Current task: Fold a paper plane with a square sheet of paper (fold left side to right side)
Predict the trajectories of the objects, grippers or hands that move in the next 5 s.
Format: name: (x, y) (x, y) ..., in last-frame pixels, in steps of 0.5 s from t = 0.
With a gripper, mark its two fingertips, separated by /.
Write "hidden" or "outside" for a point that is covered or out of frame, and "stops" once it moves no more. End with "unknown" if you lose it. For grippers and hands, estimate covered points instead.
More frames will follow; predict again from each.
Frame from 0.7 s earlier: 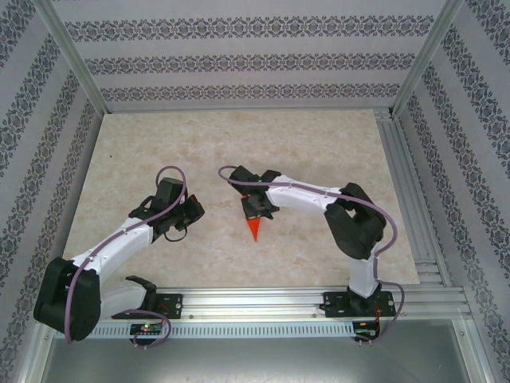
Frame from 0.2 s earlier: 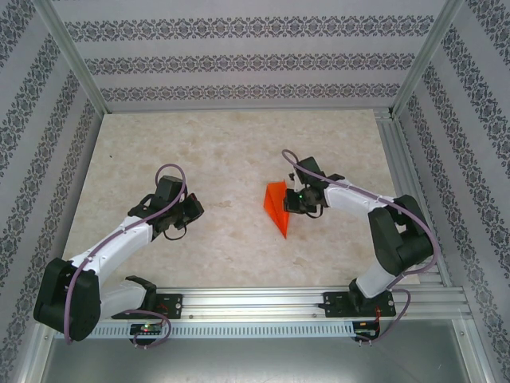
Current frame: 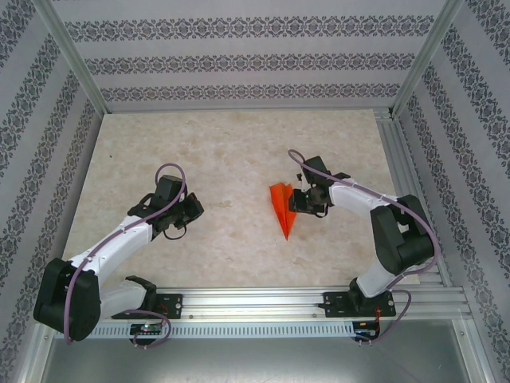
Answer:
orange paper plane: (284, 207) (284, 207) (284, 207) (283, 207) (285, 183) (290, 160) (296, 148) stops
robot's left gripper: (200, 210)/(201, 210) (198, 210)/(201, 208) (191, 212)/(204, 204) (189, 214)/(205, 205) (185, 215)/(206, 203) (180, 214)/(204, 202) (179, 214)/(203, 202) (179, 214)/(203, 203) (178, 213)/(202, 202) (151, 195)/(179, 183) (133, 187)/(164, 179)
robot's right gripper: (291, 208)/(297, 209) (280, 210)/(294, 210) (279, 220)/(290, 219) (280, 221)/(288, 220) (282, 214)/(283, 214) (292, 167)/(293, 167) (295, 161)/(296, 161) (296, 162)/(300, 162) (296, 161)/(305, 160) (315, 161)/(333, 161) (338, 174)/(368, 180)

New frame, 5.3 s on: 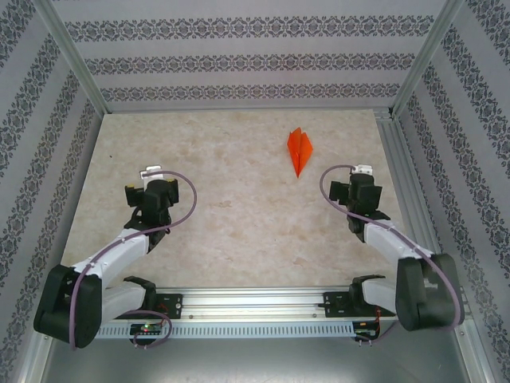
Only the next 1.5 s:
robot's left gripper: (135, 186)/(166, 181) (145, 181)/(174, 179) (147, 175)/(175, 174) (148, 175)/(176, 174)
robot's right gripper: (338, 183)/(367, 187) (337, 167)/(365, 170) stops

